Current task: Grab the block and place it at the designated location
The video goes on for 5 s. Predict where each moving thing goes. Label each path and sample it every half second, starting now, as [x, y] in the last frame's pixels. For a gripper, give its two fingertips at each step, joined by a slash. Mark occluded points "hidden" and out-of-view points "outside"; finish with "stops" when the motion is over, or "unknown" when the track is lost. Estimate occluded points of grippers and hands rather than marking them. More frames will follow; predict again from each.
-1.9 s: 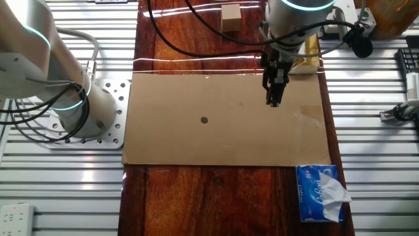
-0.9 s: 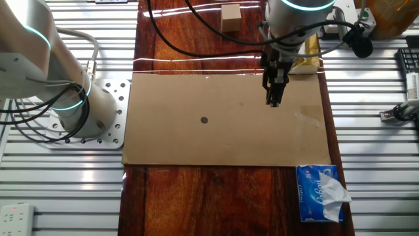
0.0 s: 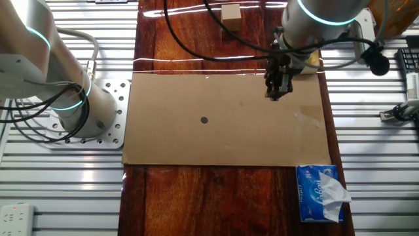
gripper: [268, 76]/[269, 97] [267, 85]/[267, 89] [267, 87]/[267, 87] [266, 84]/[266, 84] [253, 69]/[253, 69] [249, 52]/[249, 52] [248, 47]/[248, 47] [248, 48]/[248, 48] [249, 47]/[249, 47] [267, 33]/[267, 33] [266, 33]/[266, 33]

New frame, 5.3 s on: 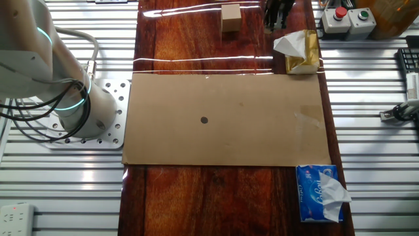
gripper: [267, 33]/[267, 33] [267, 33]/[267, 33] [267, 33]/[267, 33] [267, 33]/[267, 33] [267, 32]/[267, 32] [267, 31]/[267, 31] [270, 24]/[270, 24] [273, 3]/[273, 3] [254, 5]/[254, 5] [239, 6]/[239, 6] [235, 5]/[235, 5]

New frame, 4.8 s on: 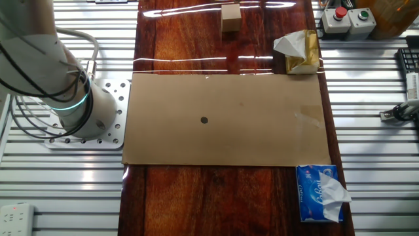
gripper: [236, 5]/[236, 5] [235, 7]/[235, 7] [234, 10]/[235, 13] [233, 7]/[235, 17] [233, 1]/[237, 22] [232, 4]/[237, 27] [230, 7]/[234, 29] [228, 7]/[232, 30] [227, 11]/[231, 29] [227, 15]/[230, 28] [227, 15]/[230, 28]

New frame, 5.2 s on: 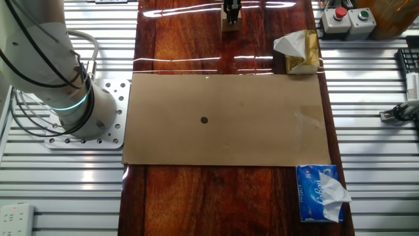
small tan block: [231, 18] [230, 14] [229, 10] [228, 7] [227, 7] [229, 18] [229, 28] [230, 37] [233, 44] [238, 44] [237, 44]
gripper: [227, 15]/[230, 27] [227, 11]/[229, 23] [226, 4]/[228, 17] [222, 2]/[225, 16] [224, 2]/[227, 16] [225, 13]/[228, 27] [223, 24]/[227, 39] [225, 32]/[229, 47] [229, 37]/[234, 53] [232, 38]/[237, 53] [233, 38]/[238, 53]

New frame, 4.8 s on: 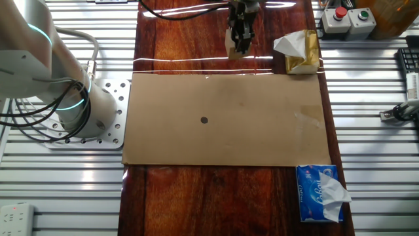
small tan block: [238, 44] [237, 45] [238, 44] [238, 44] [238, 44] [238, 44] [238, 44] [238, 44] [237, 44] [237, 47] [234, 54]
gripper: [232, 37]/[237, 53] [232, 37]/[237, 53] [232, 37]/[238, 53] [233, 37]/[237, 53] [234, 37]/[235, 53] [235, 38]/[235, 53] [235, 37]/[235, 53] [235, 37]/[235, 53] [235, 37]/[235, 53] [232, 41]/[232, 57] [233, 50]/[234, 65]

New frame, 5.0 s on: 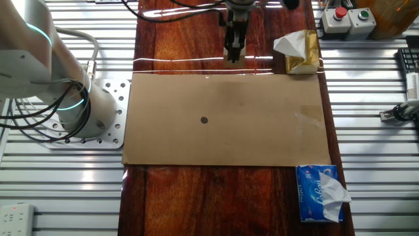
small tan block: [234, 54] [229, 72] [228, 85] [227, 92] [227, 95] [228, 100] [228, 105] [227, 109] stops
gripper: [232, 47]/[232, 62] [228, 60]/[229, 77] [225, 74]/[227, 91] [222, 82]/[224, 99] [223, 84]/[225, 102] [224, 89]/[227, 106] [225, 94]/[227, 111] [223, 98]/[226, 116] stops

